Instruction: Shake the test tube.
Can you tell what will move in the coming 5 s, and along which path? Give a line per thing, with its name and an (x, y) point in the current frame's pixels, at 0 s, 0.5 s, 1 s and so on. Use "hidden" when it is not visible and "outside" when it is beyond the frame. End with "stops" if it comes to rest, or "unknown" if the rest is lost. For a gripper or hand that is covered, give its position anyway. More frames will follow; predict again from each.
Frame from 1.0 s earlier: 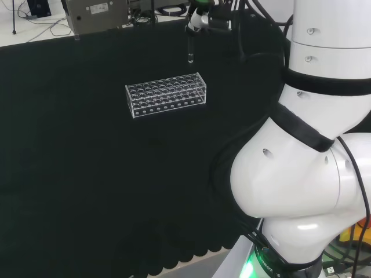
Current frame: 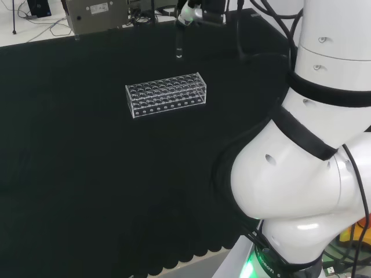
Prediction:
clear glass test tube: (179, 42) (164, 44) (174, 44) (199, 39) (212, 35) (198, 39) (161, 46) (137, 44) (160, 43) (194, 36) (214, 31)
robot's hand: (184, 29) (162, 32) (176, 30) (209, 24) (228, 18) (204, 25) (167, 32) (143, 30) (164, 30) (197, 24) (218, 19)

